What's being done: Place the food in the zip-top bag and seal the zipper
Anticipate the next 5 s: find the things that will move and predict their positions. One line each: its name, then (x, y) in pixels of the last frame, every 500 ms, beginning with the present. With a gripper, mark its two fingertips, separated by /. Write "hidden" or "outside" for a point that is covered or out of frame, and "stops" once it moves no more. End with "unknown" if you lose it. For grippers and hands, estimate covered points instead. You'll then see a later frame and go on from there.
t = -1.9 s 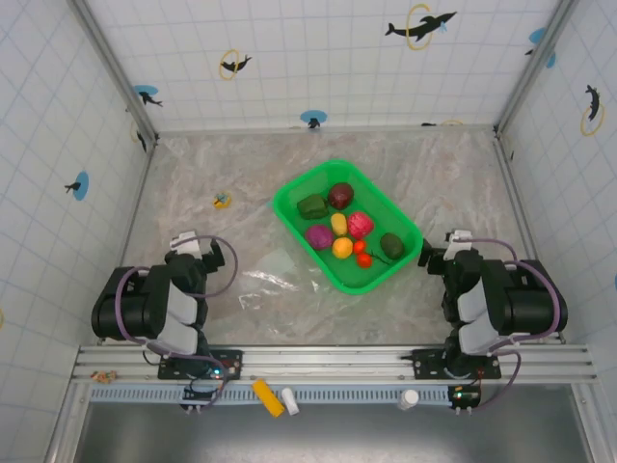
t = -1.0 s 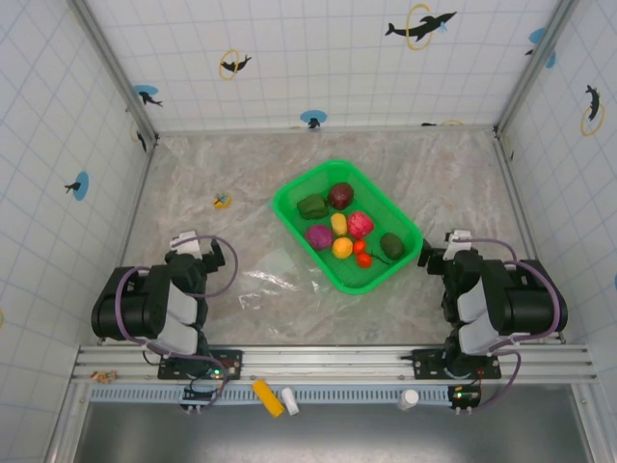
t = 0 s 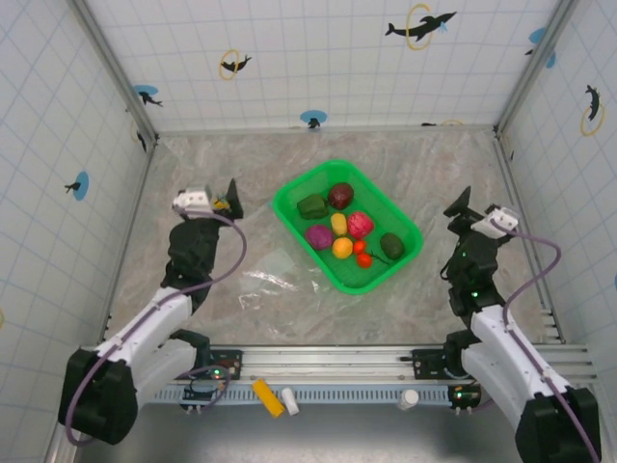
green plastic basket: (347, 226) (347, 226) (347, 226) (353, 225) (363, 214) (371, 204) stops
clear zip-top bag: (280, 262) (280, 262) (280, 262) (280, 262) (279, 263) (279, 264) (279, 264) (279, 264) (280, 263) (292, 261) (267, 238)
pinkish-red fruit: (360, 225) (360, 225) (360, 225) (365, 222) (366, 205) (372, 191) (389, 194) hidden hidden hidden hidden
green bell pepper: (312, 207) (312, 207) (312, 207) (314, 209) (318, 211) (322, 212) stops
purple onion: (318, 237) (318, 237) (318, 237) (325, 238) (340, 233) (354, 228) (358, 230) (358, 230) hidden hidden hidden
yellow potato: (338, 224) (338, 224) (338, 224) (342, 223) (349, 216) (355, 209) (359, 211) hidden hidden hidden hidden
orange fruit: (342, 248) (342, 248) (342, 248) (350, 248) (365, 236) (380, 226) (384, 229) (384, 229) hidden hidden hidden
red tomatoes on a stem: (362, 255) (362, 255) (362, 255) (371, 252) (385, 234) (397, 219) (402, 222) hidden hidden hidden hidden
dark green avocado: (392, 246) (392, 246) (392, 246) (401, 243) (406, 219) (410, 197) stops
robot's left gripper: (195, 184)/(232, 182) (246, 159)/(282, 160) (286, 171)/(309, 168) (297, 202)/(316, 198) (288, 211)/(306, 206) (307, 218)/(328, 213) (251, 204)/(276, 191) (209, 264)/(228, 241) (213, 275)/(230, 253) (225, 265)/(242, 252) (236, 246)/(236, 246)
robot's right gripper: (468, 189)/(503, 209) (393, 181)/(428, 191) (388, 249)/(413, 268) (379, 253)/(402, 270) (387, 202)/(413, 220) (417, 191)/(447, 206) (423, 173)/(457, 185) (332, 201)/(367, 193) (327, 219)/(360, 209) (327, 221)/(359, 210) (337, 215)/(368, 207)

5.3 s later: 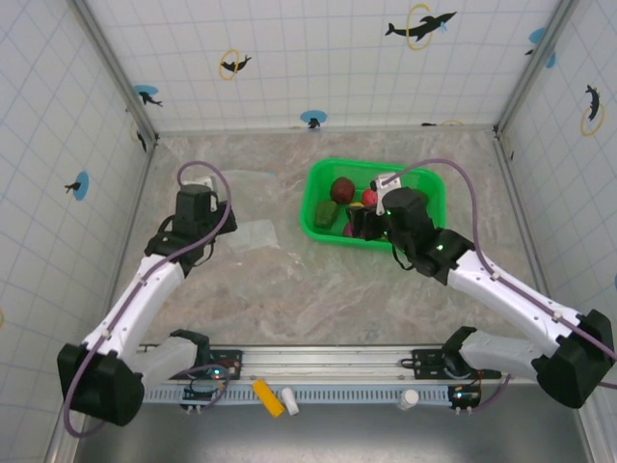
clear zip-top bag: (247, 221) (265, 226) (283, 231) (240, 176) (277, 229) (292, 248) stops
robot's left gripper: (226, 209)/(226, 209) (258, 214)/(258, 214) (273, 237)/(273, 237) (231, 193)/(231, 193) (288, 260)/(288, 260) (301, 281)/(301, 281) (297, 275)/(297, 275) (295, 275)/(295, 275) (295, 275)/(295, 275) (277, 245)/(307, 273) (282, 232)/(307, 231)
robot's right gripper: (348, 209)/(378, 202) (330, 195)/(351, 198) (308, 194)/(320, 209) (309, 177)/(323, 191) (355, 211)/(367, 224) (344, 231)/(350, 237) (326, 243)/(333, 250) (332, 235)/(339, 242) (318, 245)/(323, 251) (320, 233)/(320, 233) (318, 235)/(318, 235)

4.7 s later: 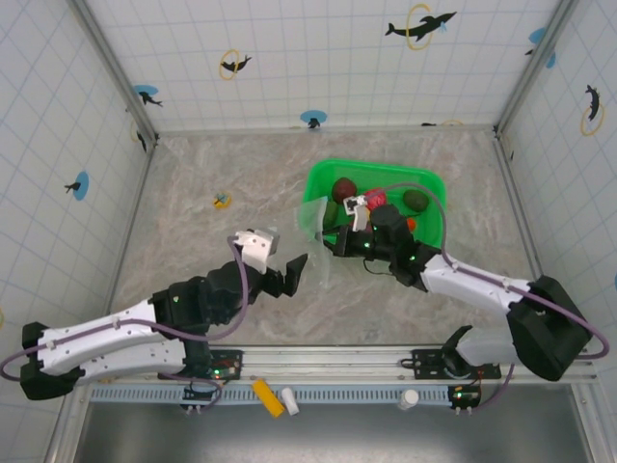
clear zip-top bag: (287, 244) (290, 245) (289, 246) (285, 244) (281, 243) (281, 242) (281, 255) (285, 254) (290, 253) (290, 253) (281, 257)
robot's left gripper: (270, 239)/(305, 256) (300, 238)/(322, 238) (299, 239)/(321, 238) (291, 238)/(306, 238) (290, 237)/(295, 237) (297, 237)/(297, 237) (290, 246)/(296, 247) (290, 242)/(292, 242) (290, 238)/(290, 238) (283, 227)/(283, 227) (282, 241)/(282, 241)
robot's right gripper: (317, 235)/(317, 235) (316, 236)/(316, 236) (313, 239)/(313, 239) (313, 240)/(313, 240) (312, 243)/(312, 243) (314, 243)/(314, 243) (301, 258)/(301, 258) (304, 253)/(304, 253) (337, 251)/(337, 251) (335, 258)/(335, 258) (322, 263)/(322, 263)

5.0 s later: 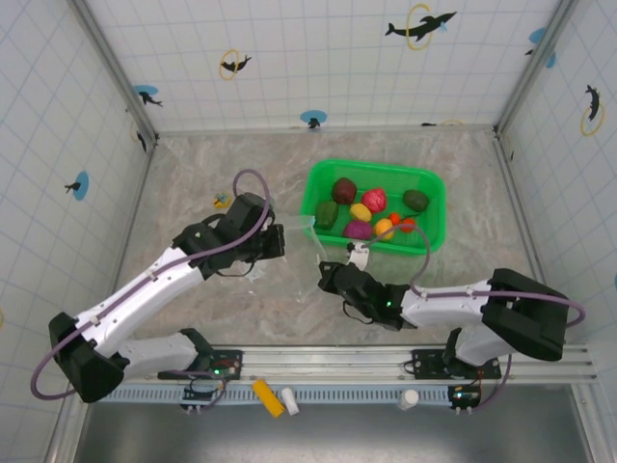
clear zip-top bag: (281, 257) (272, 255) (268, 254) (272, 253) (276, 252) (280, 243) (283, 234) (287, 226) (285, 227) stops
pinkish-red fruit: (374, 200) (374, 200) (374, 200) (375, 200) (376, 201) (360, 209) (344, 218) (328, 227) (297, 237) (266, 248) (247, 255)
robot's left gripper: (282, 241)/(282, 241) (275, 245)/(275, 245) (288, 243)/(288, 243) (294, 242)/(294, 242) (297, 238)/(297, 238) (298, 230)/(298, 230) (300, 220)/(300, 220) (298, 204)/(298, 204) (296, 205)/(296, 205) (290, 208)/(290, 208) (290, 207)/(290, 207)
robot's right gripper: (322, 263)/(322, 263) (321, 249)/(338, 249) (361, 198)/(389, 202) (365, 194)/(394, 196) (365, 200)/(385, 201) (363, 181)/(384, 183) (307, 229)/(321, 226) (314, 230)/(335, 228) (305, 221)/(333, 215) (326, 204)/(347, 197) (353, 201)/(379, 204)

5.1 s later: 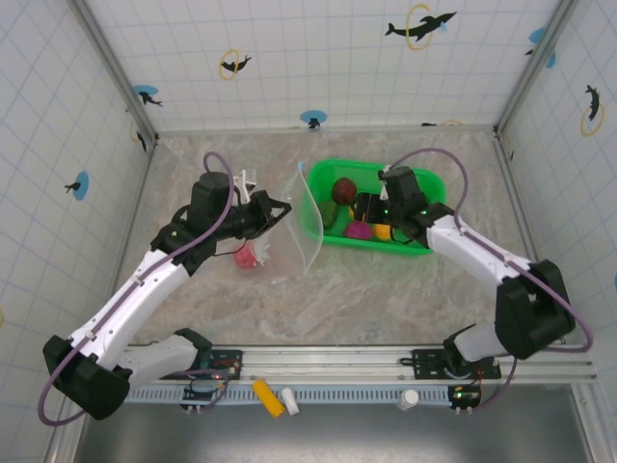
dark red fruit: (344, 191) (344, 191) (345, 192) (361, 177) (330, 200) (313, 209) (303, 211) (275, 244) (258, 263) stops
robot's left gripper: (289, 207)/(289, 207) (289, 207)/(289, 207) (288, 209)/(288, 209) (289, 208)/(289, 208) (296, 207)/(296, 207) (294, 208)/(294, 208) (297, 203)/(297, 203) (298, 201)/(298, 201) (292, 198)/(292, 198) (280, 195)/(280, 195) (280, 196)/(280, 196)
robot's right gripper: (352, 204)/(379, 207) (334, 181)/(363, 187) (335, 188)/(355, 195) (348, 174)/(369, 180) (319, 197)/(336, 195) (292, 211)/(315, 208) (300, 201)/(335, 197) (317, 188)/(352, 183) (345, 199)/(373, 201) (323, 202)/(345, 207) (315, 205)/(338, 209)

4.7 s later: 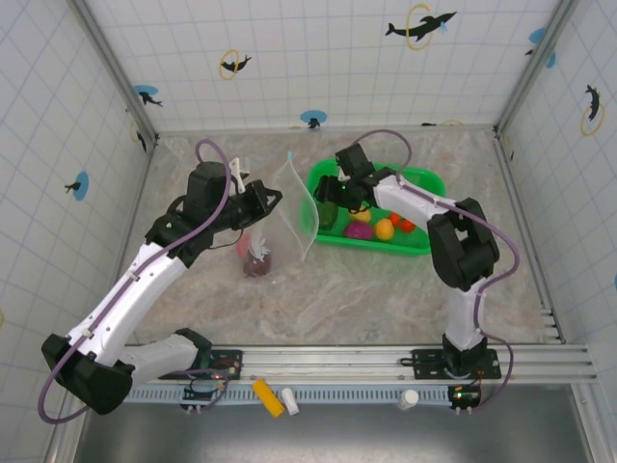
green bell pepper: (326, 214) (327, 214) (340, 199) (346, 186) (316, 201) (303, 226) (282, 256) (281, 253) (278, 251) stops
robot's left gripper: (280, 195)/(280, 195) (280, 196)/(280, 196) (280, 196)/(280, 196) (285, 196)/(285, 196) (296, 193)/(296, 193) (295, 193)/(295, 193) (295, 194)/(295, 194) (275, 195)/(275, 195) (271, 196)/(271, 196) stops
robot's right gripper: (316, 194)/(338, 200) (317, 207)/(339, 212) (325, 204)/(341, 206) (348, 172)/(362, 175) (307, 195)/(319, 193) (306, 209)/(327, 205) (303, 209)/(330, 203) (327, 185)/(355, 182) (347, 217)/(379, 223) (341, 230)/(373, 237) (348, 235)/(373, 241)

